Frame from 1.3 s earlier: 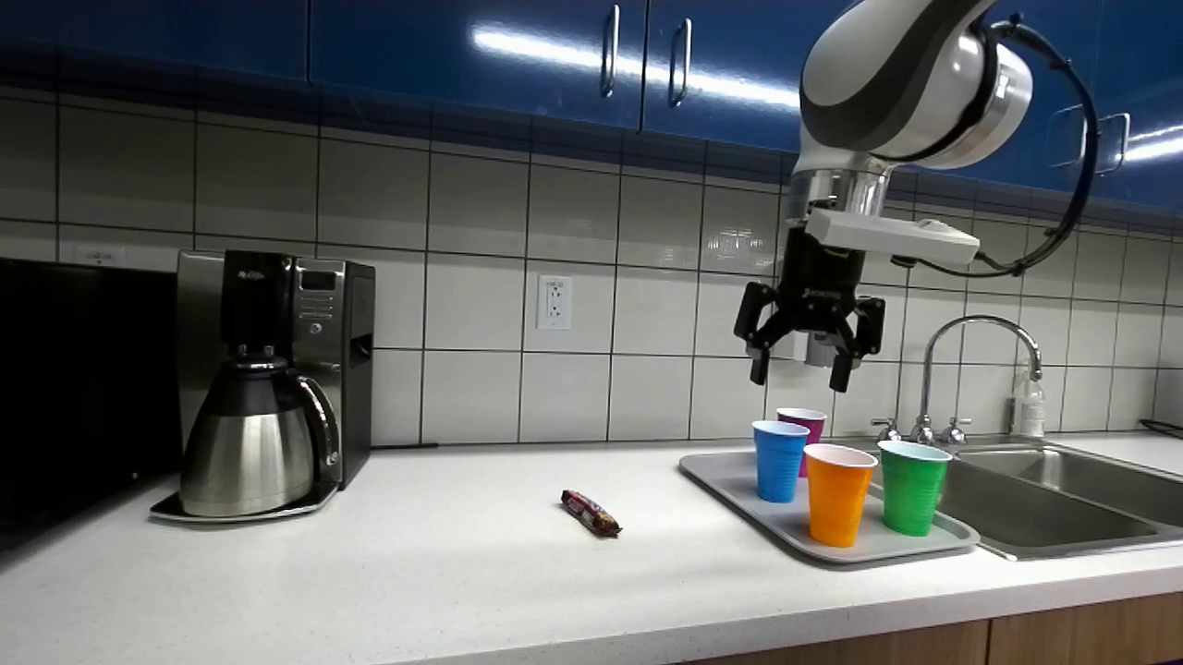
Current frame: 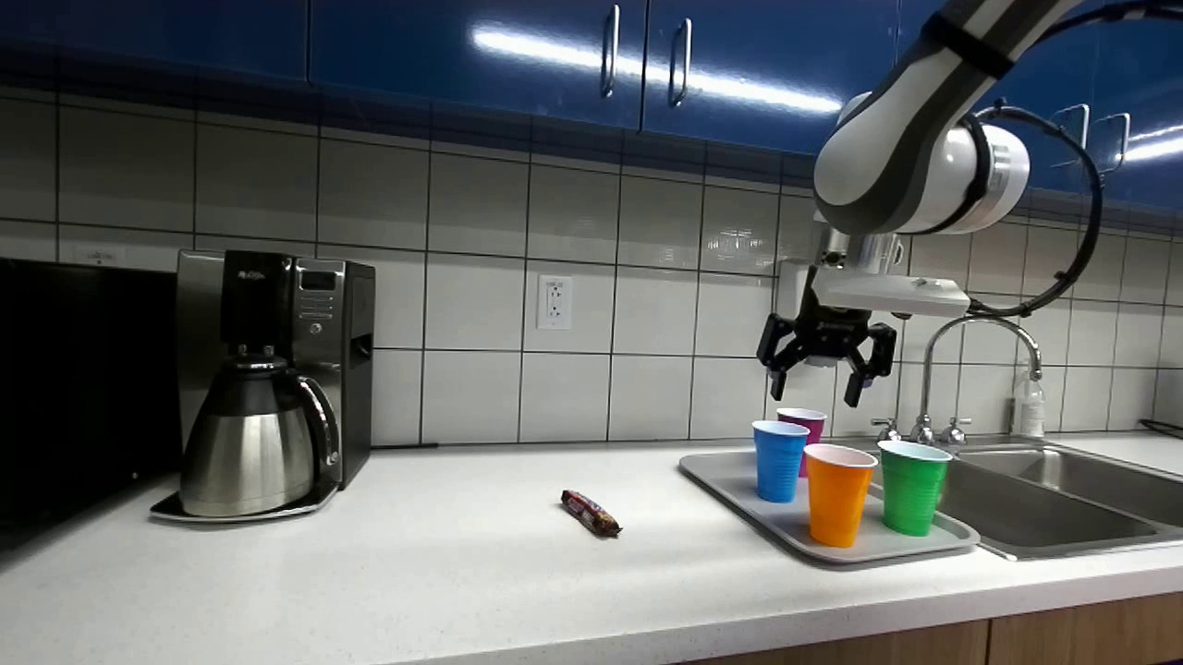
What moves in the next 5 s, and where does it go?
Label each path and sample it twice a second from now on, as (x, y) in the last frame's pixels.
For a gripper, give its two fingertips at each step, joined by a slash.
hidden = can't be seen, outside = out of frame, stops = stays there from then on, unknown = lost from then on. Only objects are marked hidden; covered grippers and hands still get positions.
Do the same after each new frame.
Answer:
orange plastic cup: (837, 495) (837, 495) (837, 495) (837, 495) (837, 495) (836, 495) (825, 484) (814, 472) (796, 461) (767, 451) (739, 462)
gripper: (846, 402)/(779, 398) (843, 413)/(779, 410) (835, 431)/(773, 428) (829, 452)/(769, 449) (826, 462)/(766, 459) (809, 469)/(775, 467) (793, 465)/(789, 465) (793, 455)/(791, 455) (775, 428)/(772, 428) (743, 421)/(740, 421) (715, 431)/(712, 431)

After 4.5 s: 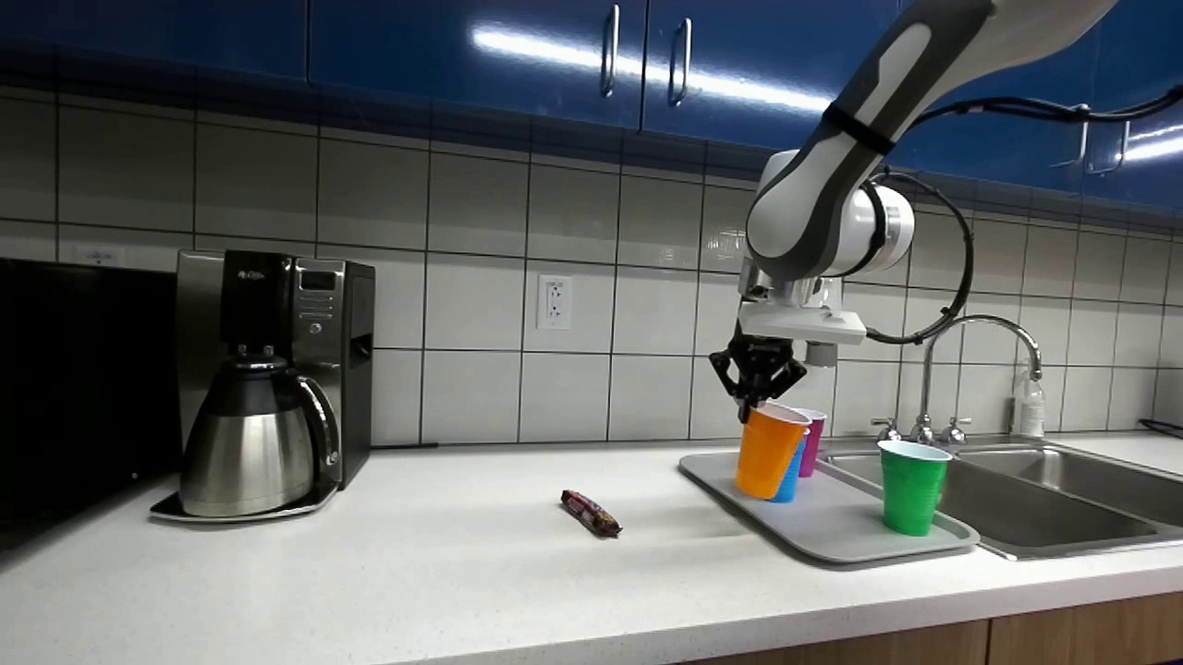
orange plastic cup: (769, 451) (741, 461) (731, 483) (724, 501) stops
gripper: (746, 421)/(743, 420) (716, 430)/(713, 430) (704, 455)/(701, 455) (703, 473)/(696, 473) (719, 469)/(679, 472) (728, 451)/(668, 454) (728, 431)/(669, 433) (731, 409)/(671, 408) (741, 394)/(682, 390) (759, 390)/(701, 384) (778, 393)/(721, 388)

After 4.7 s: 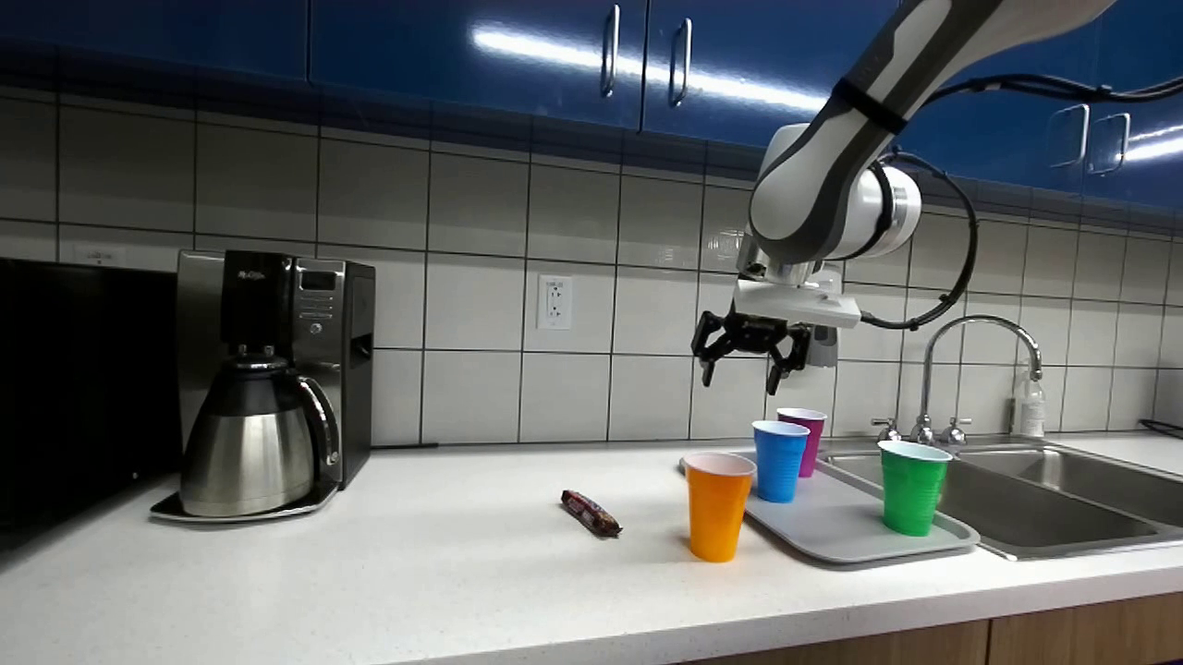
blue plastic cup: (778, 460) (778, 460) (778, 460) (778, 460) (778, 460) (778, 460) (778, 460) (777, 460) (772, 459) (765, 454) (756, 443)
gripper: (766, 390)/(708, 384) (783, 394)/(726, 389) (786, 396)/(733, 392) (779, 407)/(728, 403) (773, 420)/(724, 416) (774, 429)/(725, 426) (775, 432)/(727, 430) (762, 440)/(740, 439) (751, 437)/(749, 437) (747, 434)/(745, 434) (738, 421)/(736, 421)

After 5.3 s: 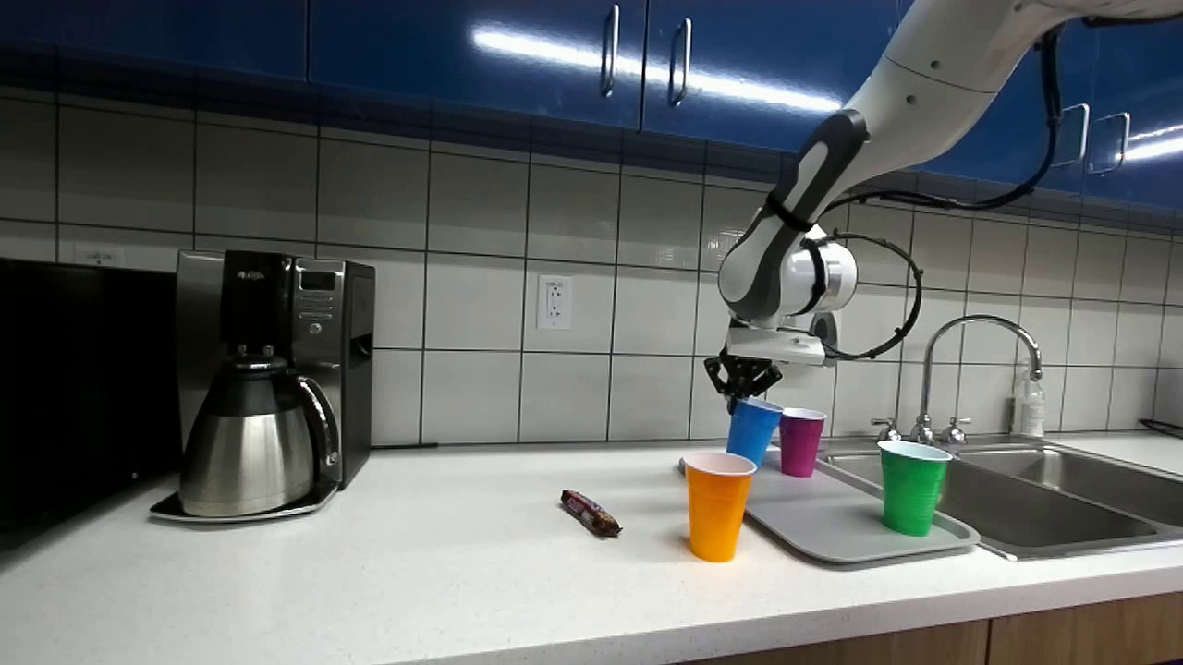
blue plastic cup: (750, 434) (735, 422) (713, 415) (692, 411) (677, 412) (662, 414) (644, 411) (625, 414) (601, 421) (587, 423) (573, 426)
gripper: (733, 412)/(730, 412) (719, 400)/(717, 400) (697, 393)/(695, 393) (677, 388)/(675, 388) (661, 388)/(659, 388) (648, 390)/(646, 390) (629, 388)/(627, 389) (606, 394)/(604, 394) (581, 400)/(579, 400) (561, 402)/(558, 402) (552, 401)/(549, 401)

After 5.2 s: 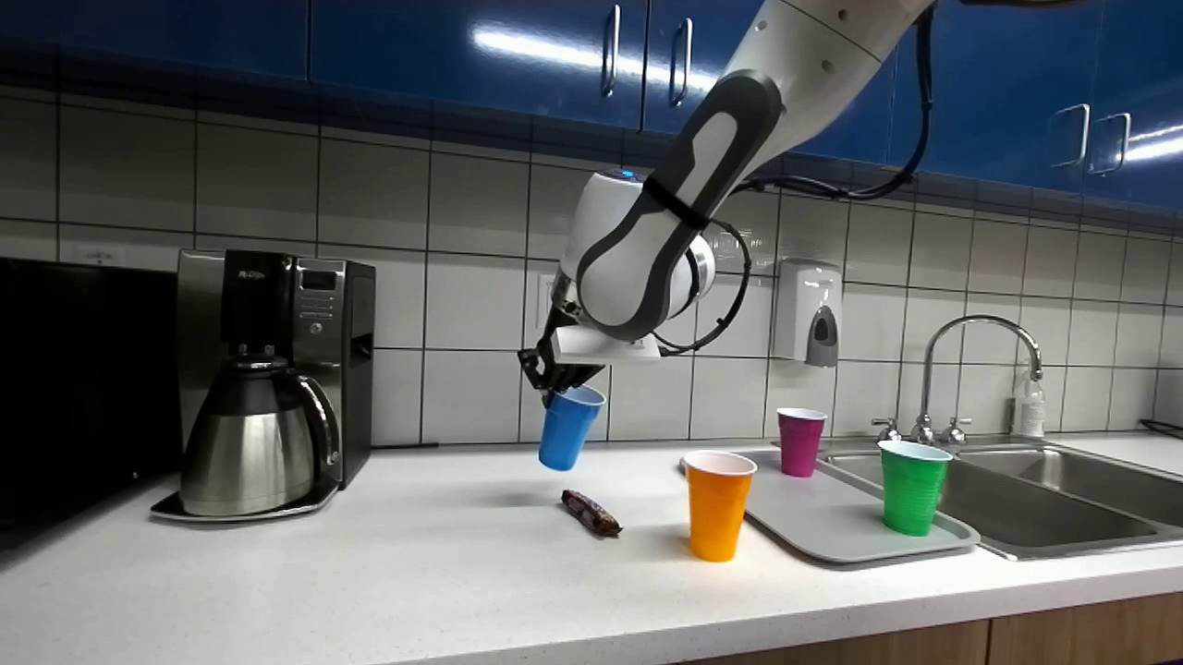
blue plastic cup: (567, 427) (556, 442) (545, 456) (547, 468) (549, 480) (544, 483) stops
gripper: (548, 404)/(545, 404) (532, 416)/(530, 416) (526, 430)/(523, 430) (527, 442)/(525, 442) (528, 451)/(525, 451) (544, 452)/(513, 454) (559, 445)/(500, 448) (560, 436)/(502, 438) (570, 412)/(514, 411) (587, 397)/(532, 394) (608, 396)/(555, 392)

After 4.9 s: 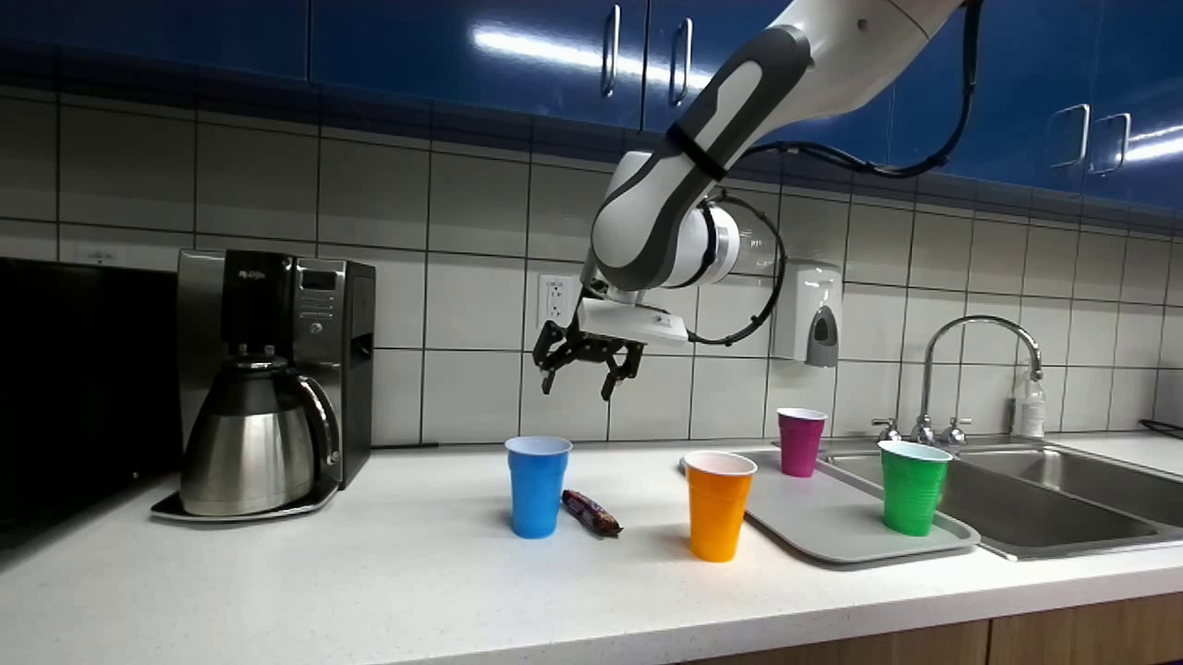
gripper: (602, 396)/(548, 392) (626, 396)/(574, 391) (651, 393)/(601, 388) (668, 386)/(620, 380) (690, 388)/(643, 382) (712, 388)/(666, 382) (732, 390)/(686, 384) (755, 394)/(709, 388) (769, 396)/(724, 389) (773, 395)/(728, 389) (780, 393)/(735, 386)

